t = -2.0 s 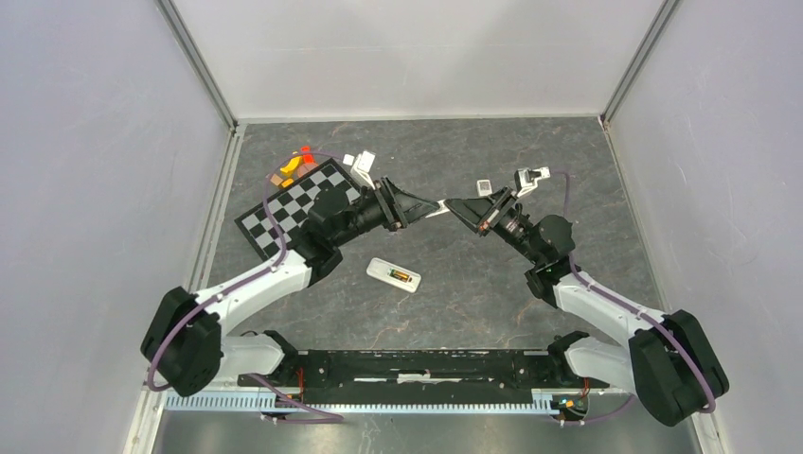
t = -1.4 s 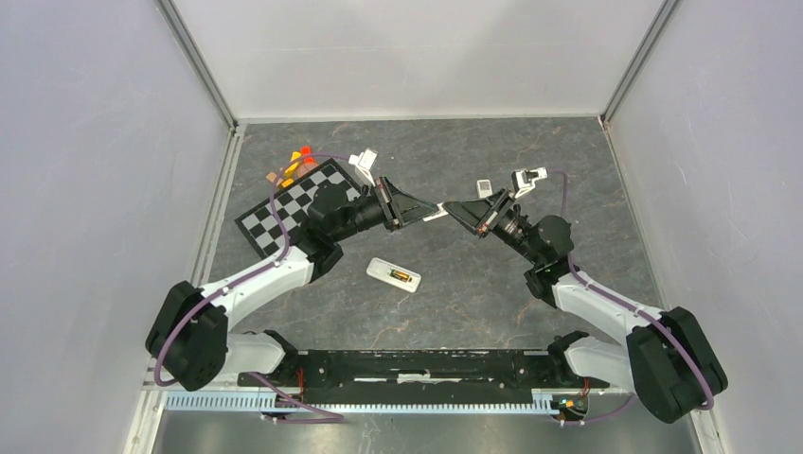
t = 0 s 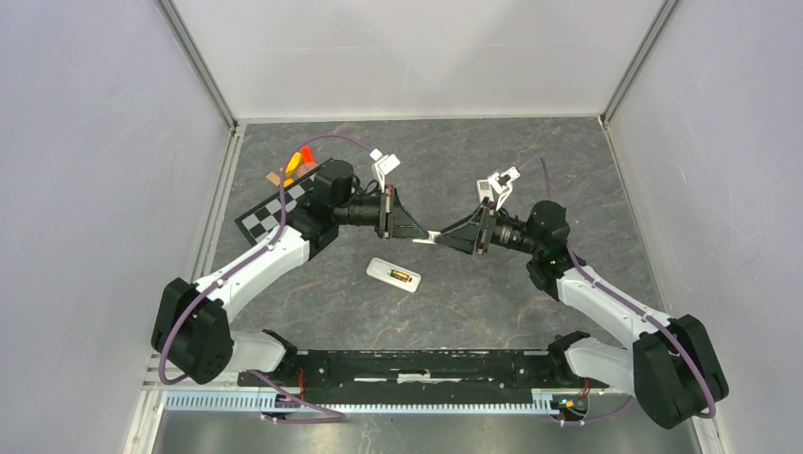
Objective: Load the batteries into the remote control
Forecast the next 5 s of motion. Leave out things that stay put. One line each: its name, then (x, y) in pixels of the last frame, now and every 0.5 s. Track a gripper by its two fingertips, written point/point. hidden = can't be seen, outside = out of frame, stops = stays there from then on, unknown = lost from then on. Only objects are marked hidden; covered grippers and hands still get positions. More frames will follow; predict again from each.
white battery cover: (427, 238) (427, 239) (427, 238) (423, 247) (409, 288) (411, 292) (410, 286) (401, 272) stops
robot's left gripper: (428, 235)/(428, 235) (428, 235)/(428, 235) (429, 234)/(429, 234) (417, 226)/(431, 228) (351, 252)/(377, 242) (354, 264)/(372, 255) (355, 270)/(371, 261) (357, 274)/(369, 267) (363, 276)/(371, 271) stops
robot's right gripper: (436, 239)/(440, 233) (435, 234)/(437, 232) (434, 236)/(436, 234) (435, 235)/(435, 235) (415, 290)/(415, 290) (417, 288)/(417, 288) (413, 286)/(413, 286) (404, 270)/(404, 270) stops

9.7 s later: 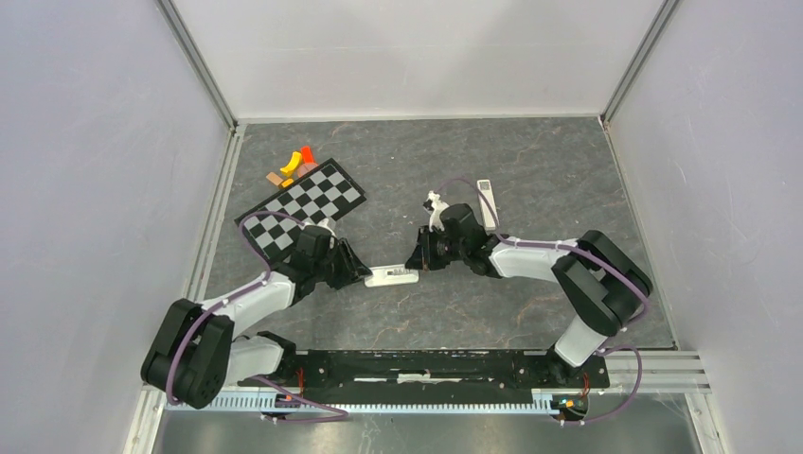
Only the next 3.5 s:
white remote control with battery compartment: (391, 275) (391, 271) (391, 267) (407, 254) (448, 225) stops
white battery cover: (398, 272) hidden hidden hidden hidden (448, 219) stops
robot's left gripper: (361, 277)/(370, 272) (322, 254)/(349, 239) (301, 247)/(329, 230) (305, 246)/(333, 229) (311, 246)/(340, 232) (299, 230)/(332, 218) (263, 233)/(298, 225) (238, 254)/(274, 246)
robot's right gripper: (407, 265)/(409, 264) (391, 266)/(403, 238) (394, 281)/(396, 261) (416, 247)/(427, 237) (445, 227)/(460, 224) (450, 206)/(484, 203) (553, 205)/(595, 212) (611, 204)/(658, 214)

